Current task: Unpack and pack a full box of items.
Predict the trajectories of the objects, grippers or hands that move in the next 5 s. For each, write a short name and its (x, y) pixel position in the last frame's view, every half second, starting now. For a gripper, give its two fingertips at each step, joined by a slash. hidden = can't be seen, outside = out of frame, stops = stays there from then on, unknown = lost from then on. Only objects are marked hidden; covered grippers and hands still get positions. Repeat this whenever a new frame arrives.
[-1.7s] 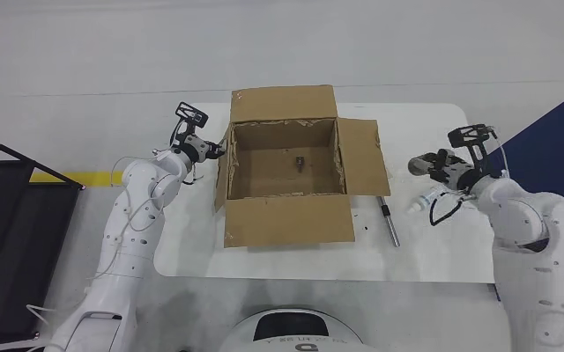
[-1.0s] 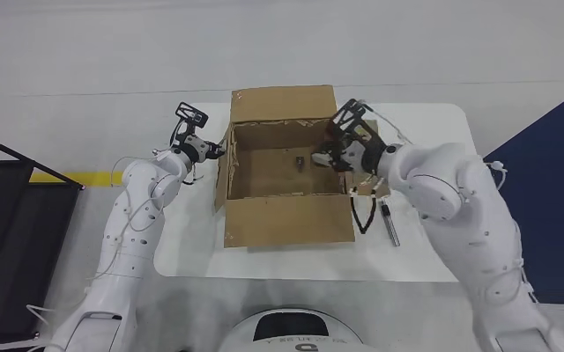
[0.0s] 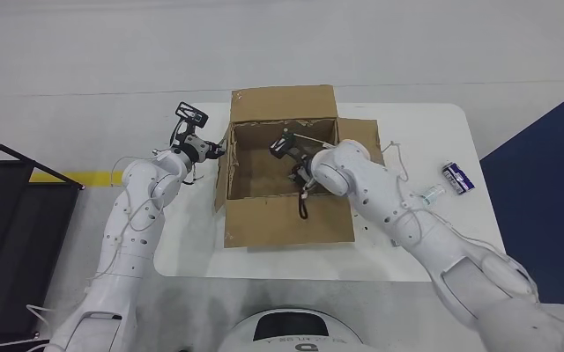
silver metal rod: (386, 212) (386, 212) (386, 212) (386, 212) (387, 212) (387, 212) (395, 203) (401, 185) (403, 162) (337, 138) (323, 143)
robot's right gripper: (291, 175)/(303, 162) (279, 170)/(314, 136) (382, 172)/(430, 150) (372, 198)/(406, 183) (375, 203)/(394, 194) (378, 207)/(393, 201) (394, 196)/(395, 195) (405, 188)/(405, 188) (421, 157)/(421, 157) (335, 131)/(336, 131) (321, 136)/(321, 135)

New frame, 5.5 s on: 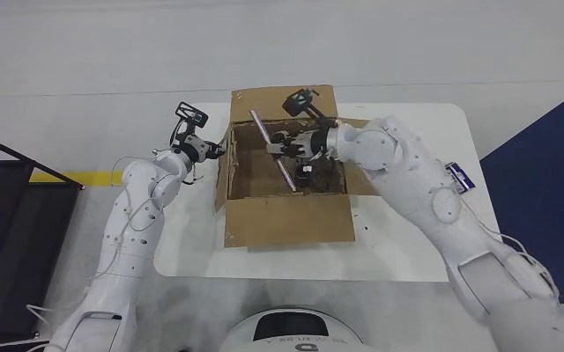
silver metal rod: (273, 150) (275, 163) (278, 169) stops
blue spray can: (459, 180) (459, 180) (459, 180) (459, 180) (459, 179) (458, 179) (457, 179) (450, 176) (446, 174) (436, 172) (426, 170)
robot's right gripper: (270, 144)/(270, 144) (275, 160)/(275, 160) (274, 169)/(283, 163) (292, 128)/(305, 123) (416, 152)/(441, 165) (449, 163)/(483, 195) (448, 152)/(483, 181) (436, 151)/(474, 176) (431, 153)/(471, 176) (436, 158)/(461, 173) (429, 155)/(450, 166)

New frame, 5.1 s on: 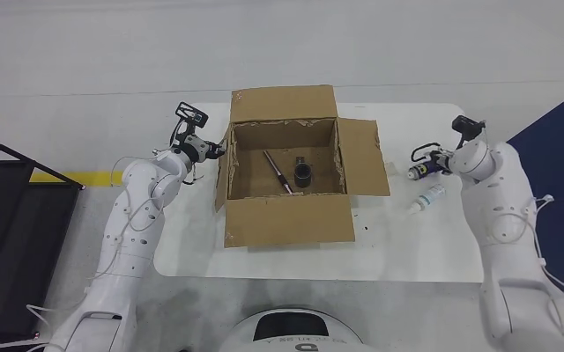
blue spray can: (424, 170) (418, 171) (414, 172) (403, 148) (366, 130) (289, 152) (270, 161) (265, 167) (260, 170) stops
robot's right gripper: (425, 153)/(449, 165) (413, 159)/(442, 171) (416, 159)/(427, 163) (416, 125)/(423, 130) (364, 103)/(370, 104) (265, 135)/(276, 129) (259, 160)/(268, 151) (252, 161)/(271, 146) (264, 140)/(299, 122) (380, 167)/(417, 171) (409, 187)/(444, 204)

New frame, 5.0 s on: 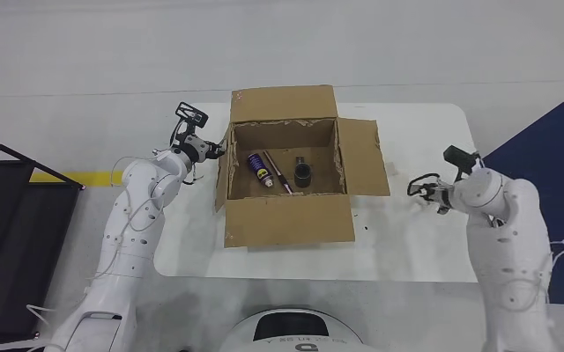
white plastic bottle: (426, 199) (427, 198) (414, 153) (322, 144) (281, 158) (286, 163) (288, 166) (288, 166) (287, 166) (284, 165) (282, 165)
robot's left gripper: (192, 122)/(233, 144) (192, 122)/(233, 143) (192, 122)/(233, 143) (192, 122)/(233, 143) (192, 122)/(233, 143) (192, 122)/(233, 143) (192, 122)/(233, 143) (192, 122)/(233, 143) (186, 129)/(228, 149) (149, 150)/(192, 162) (161, 157)/(199, 172)
robot's right gripper: (409, 187)/(444, 204) (417, 192)/(434, 200) (414, 150)/(421, 153) (302, 127)/(308, 124) (278, 155)/(283, 152) (265, 150)/(299, 133) (333, 123)/(358, 115) (372, 128)/(393, 133) (383, 136)/(378, 157) (398, 122)/(368, 147) (355, 135)/(335, 151)

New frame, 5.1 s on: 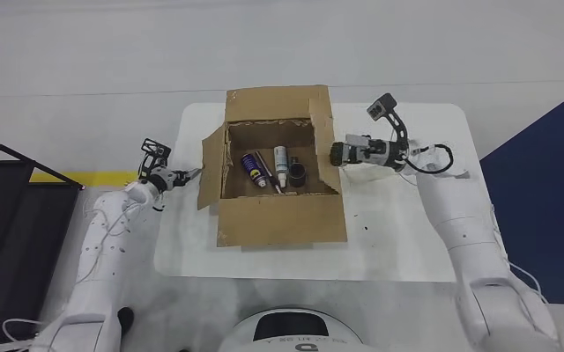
cardboard box: (279, 165) (279, 165) (281, 164) (283, 164) (285, 164) (285, 164) (285, 164) (281, 169) (279, 175) (279, 179) (279, 180)
robot's left gripper: (163, 154)/(201, 171) (183, 149)/(217, 171) (170, 135)/(202, 152) (196, 106)/(229, 140) (216, 114)/(248, 150) (216, 114)/(248, 150) (216, 114)/(248, 150) (216, 114)/(248, 150) (185, 101)/(221, 139) (184, 103)/(220, 134) (197, 108)/(232, 142)
robot's right gripper: (346, 138)/(328, 153) (315, 152)/(310, 170) (312, 154)/(309, 171) (321, 157)/(312, 167) (333, 170)/(315, 169) (372, 95)/(366, 107) (335, 91)/(342, 104) (337, 85)/(329, 96) (334, 88)/(324, 97) (322, 114)/(320, 121) (323, 111)/(318, 115)

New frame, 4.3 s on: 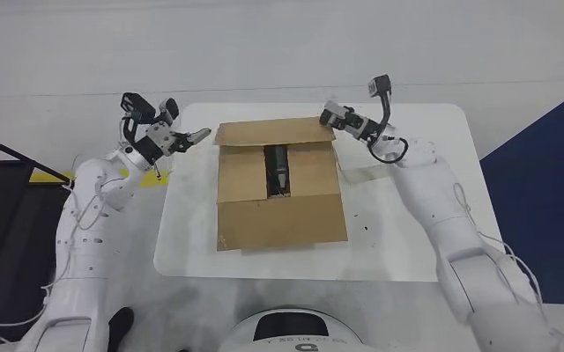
cardboard box: (279, 179) (279, 179) (279, 180) (279, 180) (279, 180) (277, 181) (274, 182) (274, 172) stops
robot's left gripper: (173, 100)/(210, 132) (195, 107)/(230, 141) (197, 108)/(232, 142) (197, 108)/(232, 142) (197, 108)/(232, 142) (197, 108)/(232, 142) (197, 108)/(232, 142) (197, 108)/(232, 142) (176, 96)/(216, 125) (197, 106)/(233, 143) (212, 114)/(246, 152)
robot's right gripper: (326, 102)/(321, 110) (323, 110)/(317, 114) (334, 126)/(322, 137) (364, 185)/(360, 197) (342, 200)/(338, 221) (366, 178)/(340, 205) (338, 197)/(331, 225) (352, 178)/(325, 213) (350, 138)/(322, 171) (347, 124)/(323, 152) (395, 119)/(359, 137)

